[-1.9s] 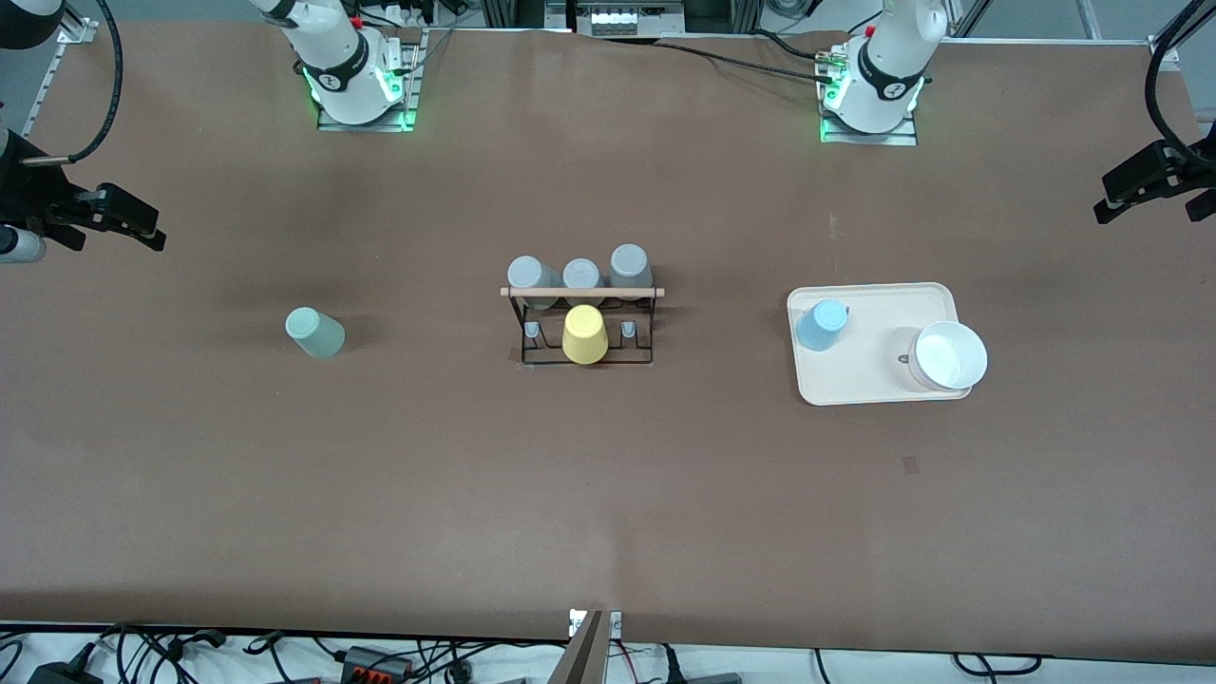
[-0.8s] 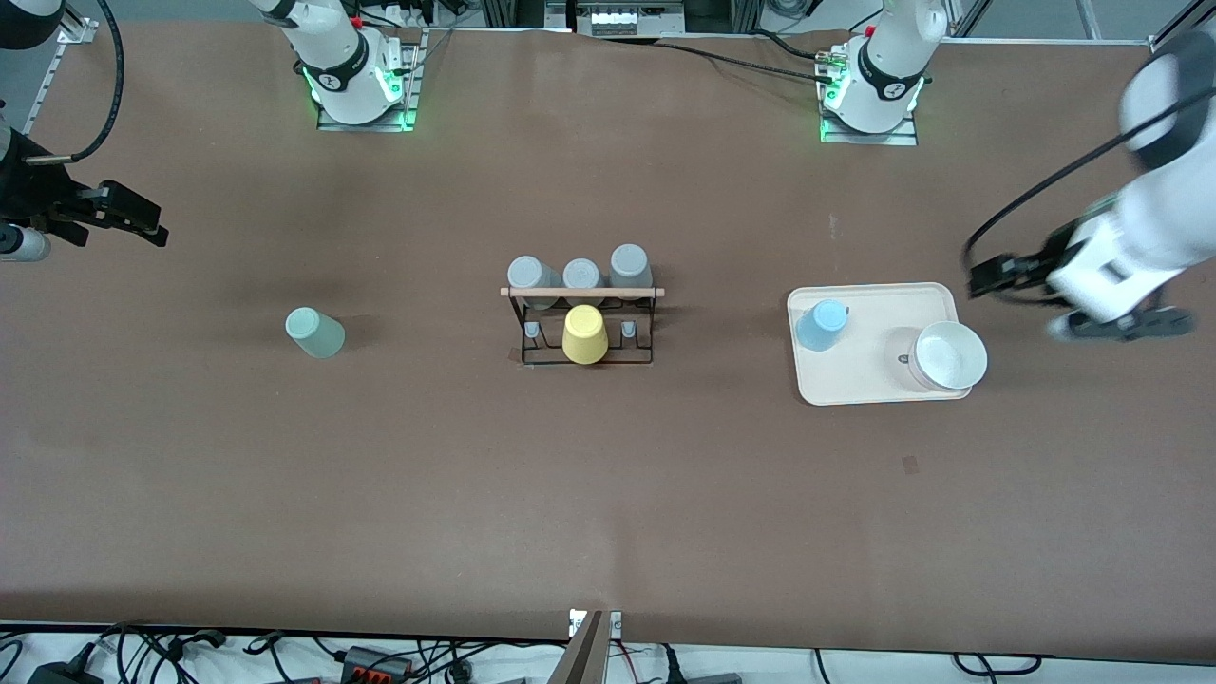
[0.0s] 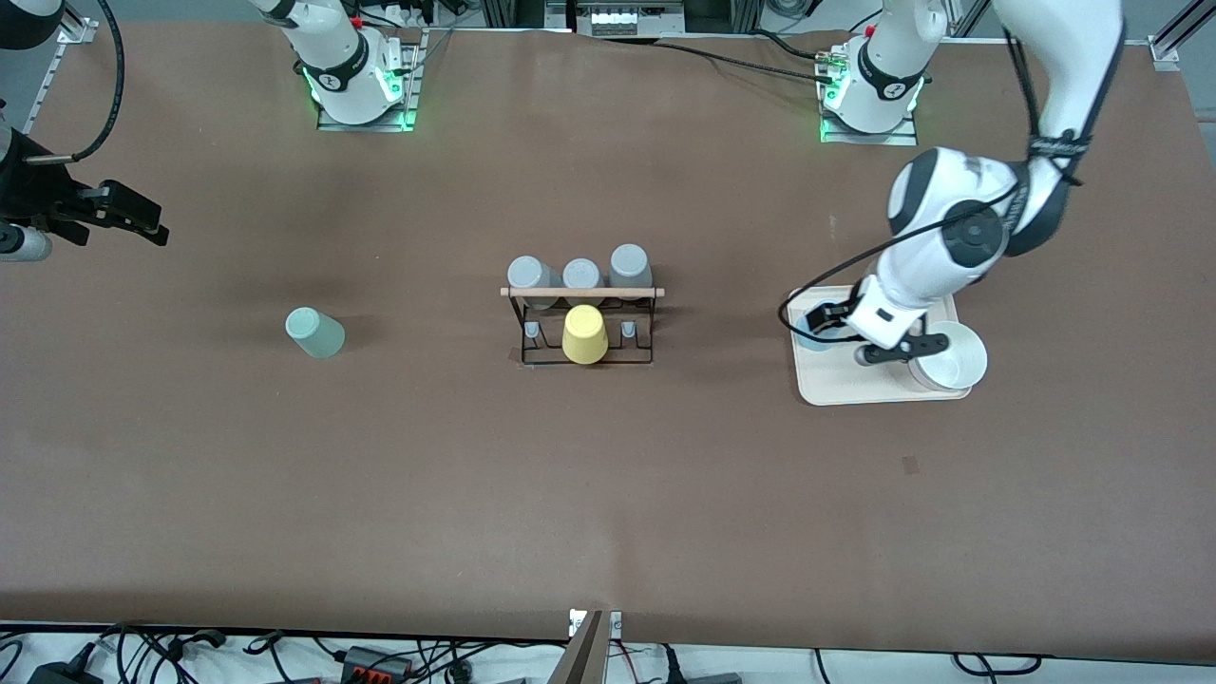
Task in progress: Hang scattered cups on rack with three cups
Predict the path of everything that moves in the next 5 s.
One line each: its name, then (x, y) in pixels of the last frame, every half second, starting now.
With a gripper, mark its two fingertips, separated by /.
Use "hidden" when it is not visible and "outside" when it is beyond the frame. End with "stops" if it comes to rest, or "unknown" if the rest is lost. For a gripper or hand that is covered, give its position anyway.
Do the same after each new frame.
blue cup: (821, 325) (821, 325) (821, 328) (832, 346) (785, 353) hidden hidden hidden hidden hidden hidden
robot's left gripper: (817, 330)/(868, 321) (805, 323)/(853, 315) (810, 322)/(847, 316) (824, 340)/(860, 332) (778, 345)/(815, 330) (675, 339)/(711, 319) (617, 329)/(652, 309) (608, 331)/(642, 312) (610, 334)/(642, 315) (609, 337)/(649, 314) (657, 360)/(705, 327)
robot's right gripper: (88, 238)/(161, 239) (87, 237)/(160, 238) (87, 237)/(160, 238) (87, 237)/(160, 238) (86, 237)/(160, 238) (86, 237)/(159, 238) (88, 240)/(161, 240) (97, 251)/(169, 252) (118, 279)/(187, 280) (120, 282)/(189, 282) (153, 290)/(221, 287)

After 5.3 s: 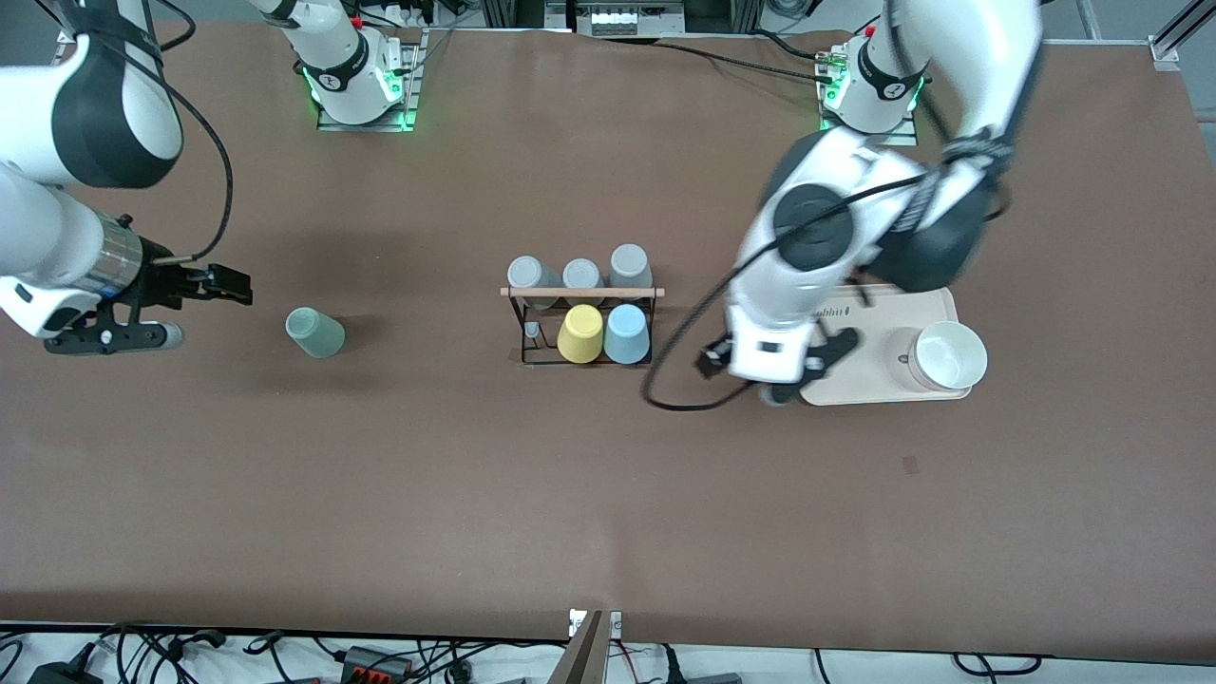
mint green cup: (315, 332) (315, 332) (315, 332) (315, 332) (316, 332) (334, 339) (363, 349) (439, 345) (499, 338) (529, 336) (535, 334)
robot's left gripper: (716, 367)/(766, 329) (827, 360)/(884, 322) (919, 339)/(985, 308) (1013, 270)/(1091, 254) (1082, 220)/(1166, 214) (1082, 212)/(1166, 206) (1096, 191)/(1185, 185) (1088, 196)/(1176, 191) stops
robot's right gripper: (181, 302)/(245, 299) (228, 338)/(287, 334) (254, 330)/(308, 329) (282, 325)/(332, 325) (285, 327)/(331, 327) (287, 335)/(322, 335) (303, 350)/(344, 348) (418, 328)/(459, 332) (479, 326)/(519, 334) (506, 314)/(545, 323) (510, 316)/(548, 325)

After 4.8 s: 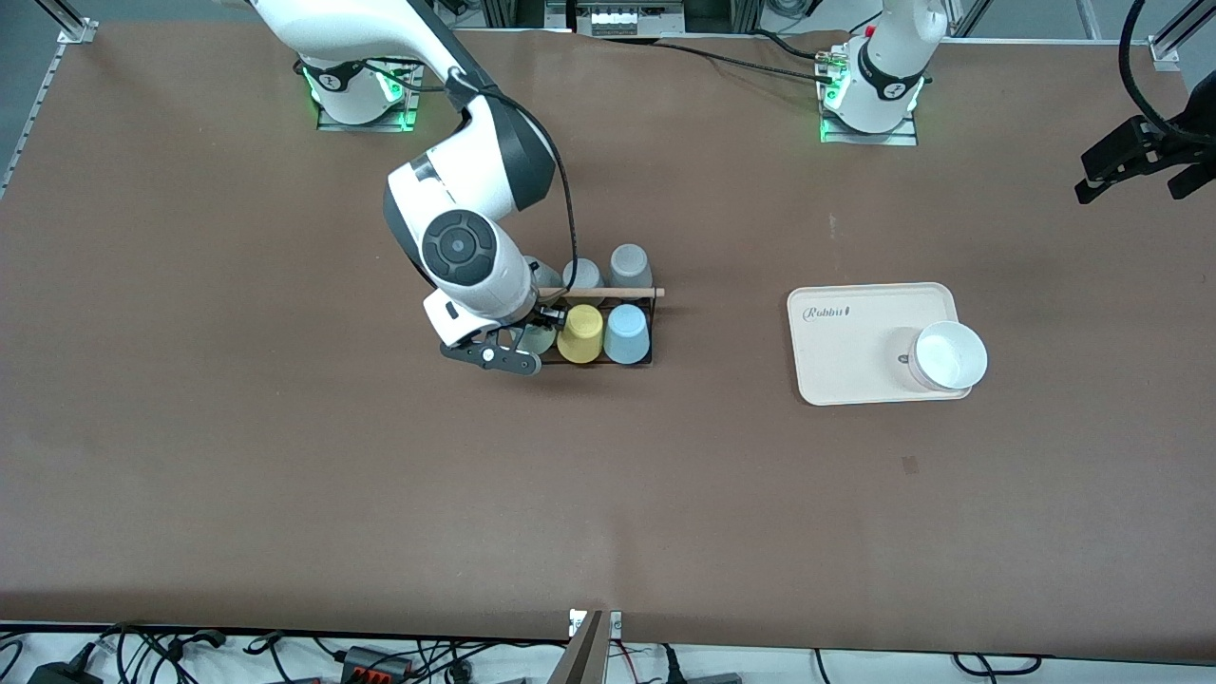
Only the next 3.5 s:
robot's right gripper: (508, 315)/(547, 324) (512, 319)/(549, 328) (505, 323)/(558, 336) (454, 346)/(511, 365) (286, 359)/(348, 377) (103, 353)/(174, 360) (36, 337)/(117, 339) (56, 313)/(134, 315)

